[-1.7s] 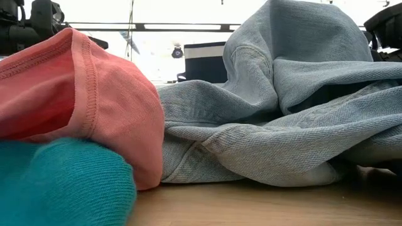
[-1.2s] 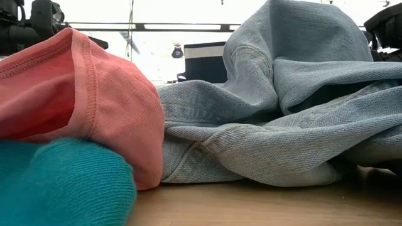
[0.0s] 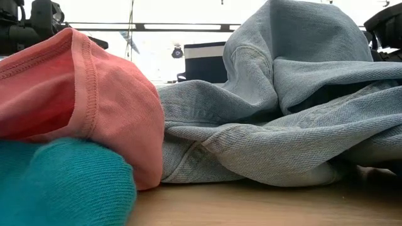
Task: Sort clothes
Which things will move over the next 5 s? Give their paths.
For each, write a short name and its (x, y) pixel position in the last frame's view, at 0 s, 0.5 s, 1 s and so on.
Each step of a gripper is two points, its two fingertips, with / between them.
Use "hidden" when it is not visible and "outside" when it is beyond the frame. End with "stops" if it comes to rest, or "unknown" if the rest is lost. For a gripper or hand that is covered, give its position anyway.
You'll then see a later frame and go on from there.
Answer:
robot's right gripper: (307, 98)/(307, 98) (314, 104)/(314, 104) (313, 102)/(313, 103) (320, 85)/(320, 85) (343, 78)/(343, 78) (366, 91)/(367, 93) (366, 102)/(369, 105) (370, 130)/(370, 128) (380, 154)/(380, 153) (374, 108)/(374, 108) (354, 55)/(354, 55)

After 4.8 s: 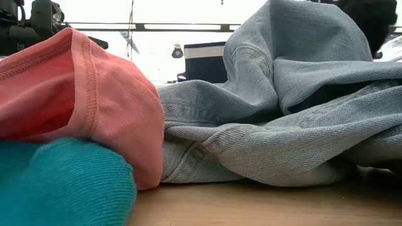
pale pink garment: hidden (364, 63) hidden hidden (261, 41) hidden hidden hidden hidden hidden hidden
robot's right gripper: (360, 73)/(360, 73) (342, 38)/(343, 38) (305, 10)/(305, 10) outside (253, 28)/(254, 28) (255, 61)/(262, 62) (257, 42)/(263, 46) (277, 19)/(282, 29) outside/(291, 14) (307, 22)/(289, 44) (272, 66)/(258, 78)

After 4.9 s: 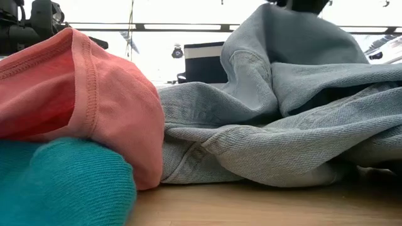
light blue jeans: (290, 112) (292, 124) (289, 114) (290, 97) (291, 86) (296, 85) (306, 85) (308, 88) (307, 92) (308, 95) (308, 97)
coral shirt: (79, 108) (78, 107) (69, 107) (66, 107) stops
teal knit garment: (64, 183) (64, 183) (56, 184) (52, 184) stops
robot's right gripper: (285, 56)/(269, 70) (255, 126)/(245, 125) (240, 132)/(239, 132) (239, 39)/(238, 40) outside outside outside (259, 4)/(260, 4) (244, 58)/(244, 58) (230, 93)/(230, 93) (225, 118)/(227, 118)

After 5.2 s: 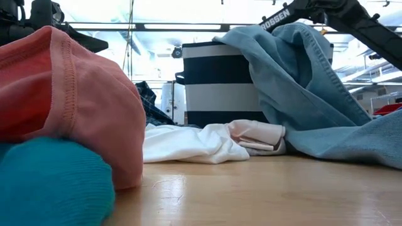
light blue jeans: (308, 98) (308, 97) (308, 97) (308, 97) (308, 98) (308, 98) (308, 98) (308, 98) (307, 98) (308, 70) (301, 40)
robot's right gripper: (222, 126)/(228, 127) (219, 78)/(227, 83) (245, 23)/(252, 31) (290, 4)/(295, 15) (333, 41)/(334, 51) (347, 92)/(344, 97) (372, 119)/(364, 122) (351, 138)/(347, 132) (347, 144)/(346, 143) (340, 64)/(340, 64) outside

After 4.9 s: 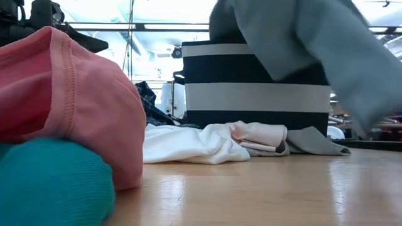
light blue jeans: (309, 44) (266, 22) (258, 26) (252, 56) hidden hidden hidden hidden hidden hidden hidden
robot's right gripper: outside outside outside (241, 35)/(242, 35) (242, 86)/(242, 86) (236, 114)/(237, 114) (232, 109)/(236, 111) (242, 65)/(247, 70) (260, 37)/(264, 44) (280, 10)/(282, 21) outside/(297, 10)

